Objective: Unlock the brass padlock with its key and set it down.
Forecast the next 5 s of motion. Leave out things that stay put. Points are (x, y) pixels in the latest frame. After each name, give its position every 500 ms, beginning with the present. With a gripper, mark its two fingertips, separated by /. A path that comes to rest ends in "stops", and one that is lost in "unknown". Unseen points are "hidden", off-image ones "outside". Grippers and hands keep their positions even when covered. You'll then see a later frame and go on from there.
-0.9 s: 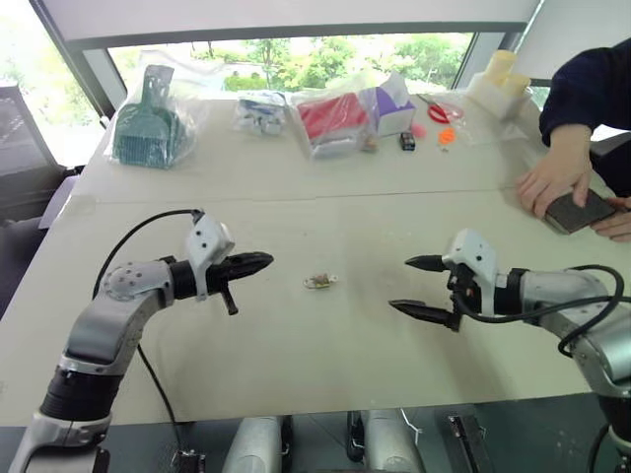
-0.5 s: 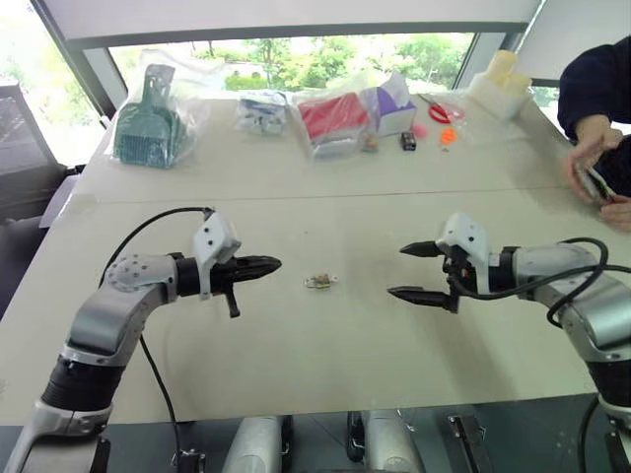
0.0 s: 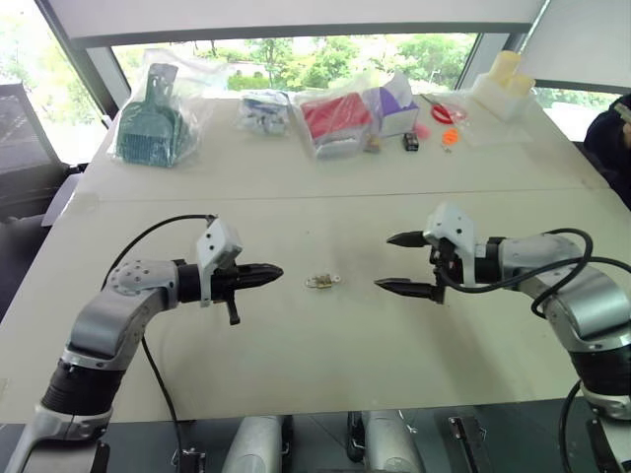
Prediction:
brass padlock with key: (320, 282) (320, 282) (320, 282) (320, 282) (299, 246) (310, 230) stops
left gripper: (283, 270)/(283, 273) (293, 261)/(300, 282) (311, 264)/(317, 289) (327, 275)/(330, 290) (303, 239)/(306, 253) (313, 222)/(315, 236) (315, 222)/(317, 236) (317, 218)/(318, 234) (317, 220)/(318, 236) (317, 223)/(318, 238) (314, 219)/(315, 235)
right gripper: (386, 240)/(374, 282) (385, 246)/(373, 289) (389, 249)/(376, 291) (393, 251)/(379, 294) (357, 214)/(345, 260) (333, 195)/(325, 244) (325, 211)/(324, 230) (324, 222)/(323, 226) (319, 215)/(321, 231) (314, 207)/(319, 236) (311, 214)/(316, 233)

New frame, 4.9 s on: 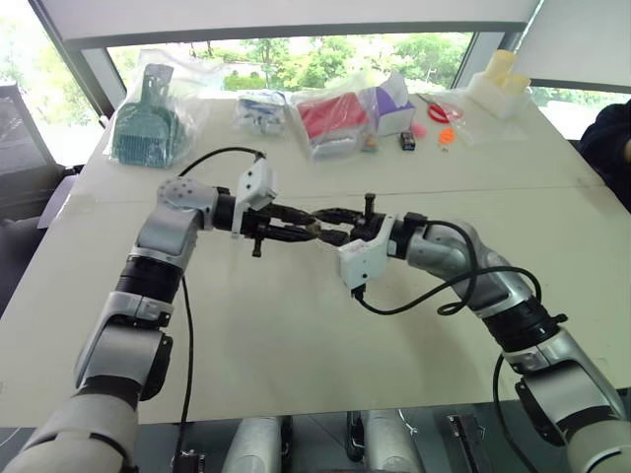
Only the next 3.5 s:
brass padlock with key: (310, 230) (307, 229) (305, 229) (305, 228) (307, 227) (308, 224) (316, 231) (330, 247)
left gripper: (315, 221)/(317, 236) (310, 212)/(311, 227) (304, 203)/(306, 218) (301, 212)/(301, 216) (298, 224)/(298, 228) (297, 227)/(297, 231) (292, 229)/(292, 232) (285, 231)/(286, 234)
right gripper: (312, 214)/(317, 234) (311, 217)/(315, 232) (310, 220)/(314, 230) (310, 220)/(314, 230) (311, 219)/(315, 230) (312, 218)/(315, 228) (321, 226)/(324, 237) (334, 243)/(337, 252)

